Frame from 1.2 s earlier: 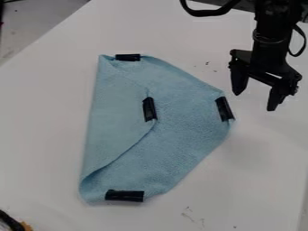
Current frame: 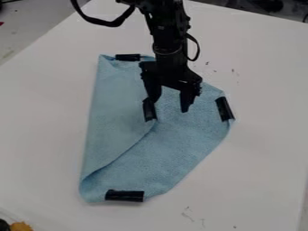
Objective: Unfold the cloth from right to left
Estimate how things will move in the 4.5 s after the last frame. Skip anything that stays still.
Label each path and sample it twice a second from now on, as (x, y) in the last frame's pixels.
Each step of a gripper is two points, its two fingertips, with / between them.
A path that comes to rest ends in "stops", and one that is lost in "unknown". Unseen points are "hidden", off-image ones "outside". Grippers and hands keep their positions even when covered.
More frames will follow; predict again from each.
blue cloth with black taped corners: (147, 123) (147, 123) (147, 123) (147, 123) (146, 126) (144, 130) (140, 132) (130, 133) (122, 134) (116, 135)
black robot gripper: (154, 102)/(184, 112) (147, 105)/(174, 112) (147, 107)/(164, 112) (146, 109)/(154, 111) (139, 103)/(144, 105) (117, 99)/(122, 101) (77, 113)/(81, 114) (41, 120)/(46, 121) (23, 119)/(28, 121) (12, 117)/(17, 119)

